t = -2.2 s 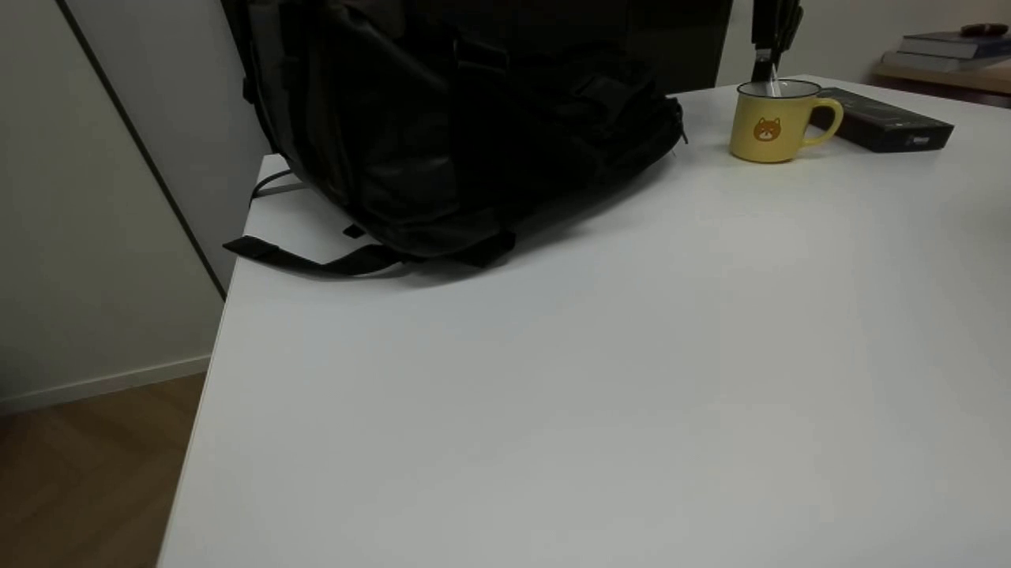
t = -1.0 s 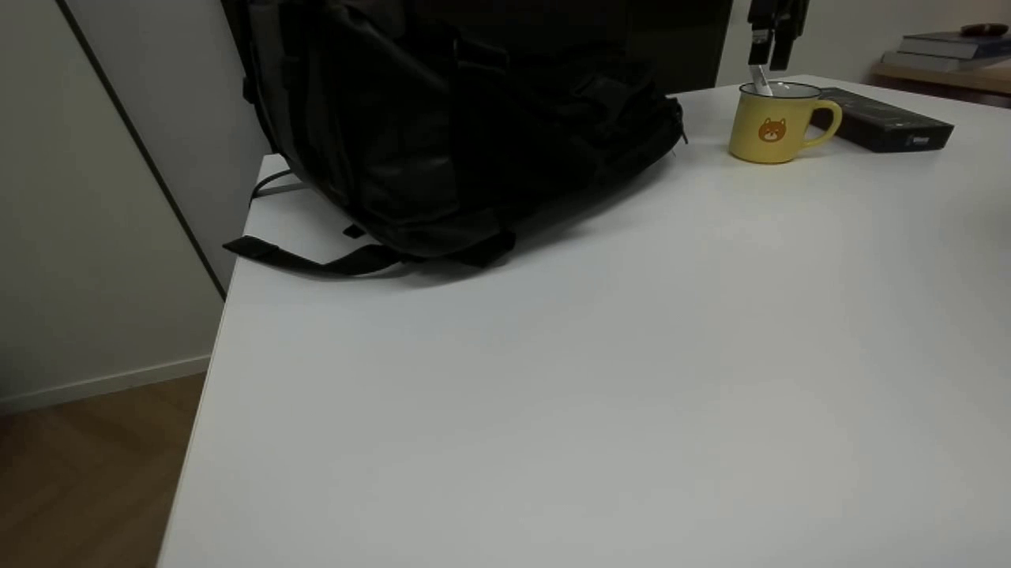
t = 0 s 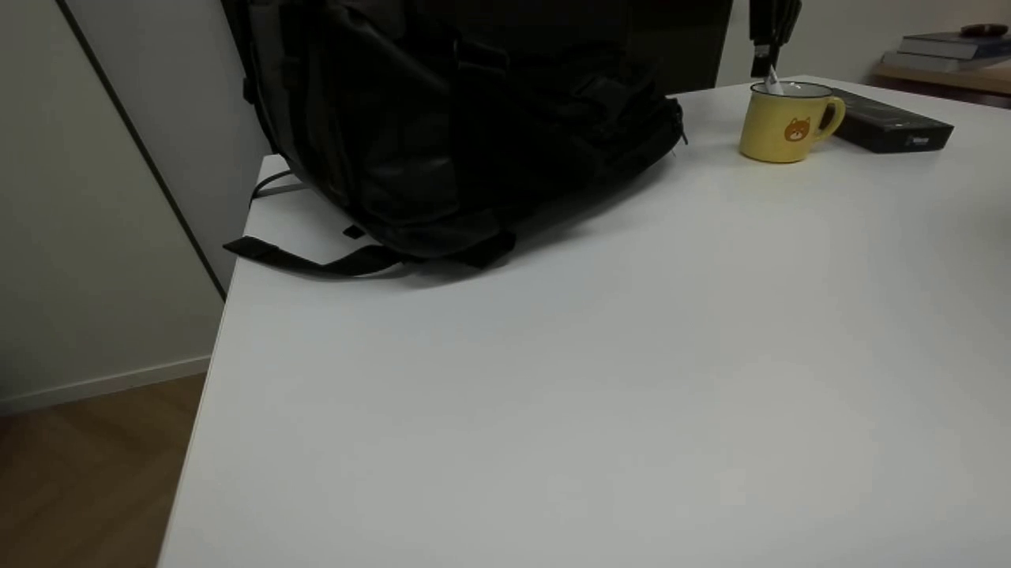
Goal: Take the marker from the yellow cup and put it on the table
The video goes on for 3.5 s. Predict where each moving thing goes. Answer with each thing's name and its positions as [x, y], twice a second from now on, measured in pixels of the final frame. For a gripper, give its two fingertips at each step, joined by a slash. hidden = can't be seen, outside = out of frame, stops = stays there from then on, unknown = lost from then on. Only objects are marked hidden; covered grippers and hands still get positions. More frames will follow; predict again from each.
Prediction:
white marker with blue cap: [785, 104] [795, 80] [805, 56] [813, 38] [801, 115] [789, 192] [788, 199] [788, 202]
black robot gripper: [758, 77]/[769, 73] [764, 53]/[776, 48] [770, 28]/[782, 23] [776, 8]/[787, 3] [775, 60]/[775, 49] [774, 112]/[762, 95] [715, 89]/[725, 82] [652, 60]/[685, 64]

